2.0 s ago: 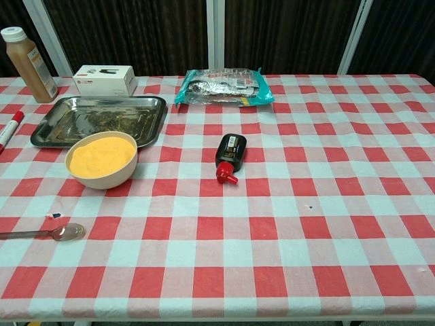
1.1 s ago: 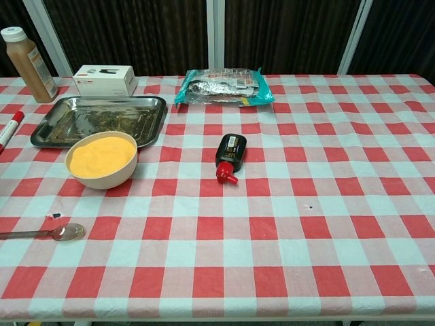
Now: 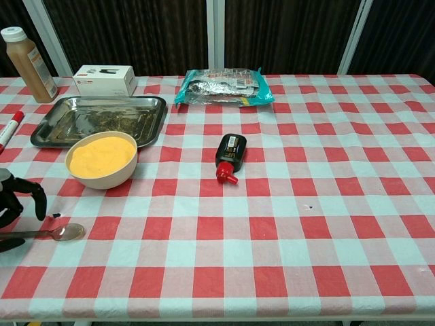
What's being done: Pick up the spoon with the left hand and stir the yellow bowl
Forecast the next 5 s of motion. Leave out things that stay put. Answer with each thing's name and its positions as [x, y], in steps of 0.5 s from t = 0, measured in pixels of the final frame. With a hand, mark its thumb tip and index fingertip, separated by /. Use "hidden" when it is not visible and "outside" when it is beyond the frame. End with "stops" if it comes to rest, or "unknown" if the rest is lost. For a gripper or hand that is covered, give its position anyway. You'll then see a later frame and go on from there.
translucent plastic spoon: [45, 234] [45, 234] [39, 231] [16, 164] [53, 132] [86, 153] [86, 153] [85, 153] [86, 153] [84, 151] [76, 135]
left robot hand: [24, 240]/[41, 219] [26, 238]/[37, 226] [25, 234]/[31, 226] [5, 165]/[6, 158] [41, 134]/[46, 128] [69, 149]/[78, 145] [71, 146]/[80, 135] [73, 155]/[78, 144] [76, 155]/[81, 148] [76, 151]/[80, 145] [66, 130]/[72, 125]

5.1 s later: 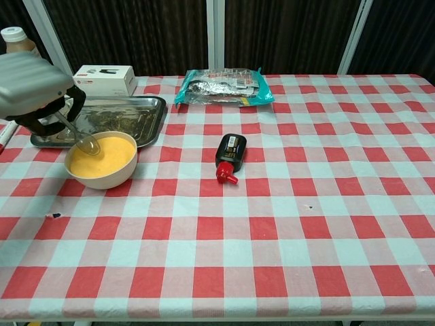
translucent plastic spoon: [75, 131] [80, 130] [93, 145] [86, 141] [84, 135] [86, 139] [81, 139] [73, 132] [80, 123] [71, 124] [79, 114]
left robot hand: [64, 126]/[70, 121] [71, 124]/[77, 119] [88, 142]/[93, 138] [76, 137]/[81, 132] [74, 130]/[79, 125] [79, 136]/[85, 131] [75, 138]/[79, 132] [63, 127]/[66, 122] [69, 114]/[76, 110] [64, 115]/[71, 111] [69, 107]/[75, 103]

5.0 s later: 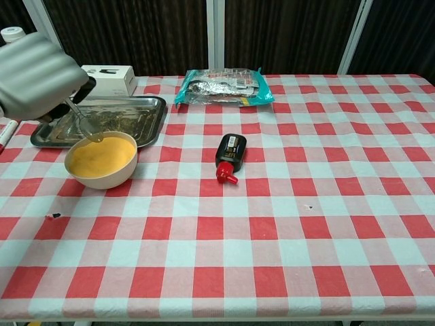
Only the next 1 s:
translucent plastic spoon: [79, 114] [69, 96] [86, 120]
left robot hand: [69, 107]/[75, 103] [62, 97]/[63, 92] [65, 105]/[70, 88]

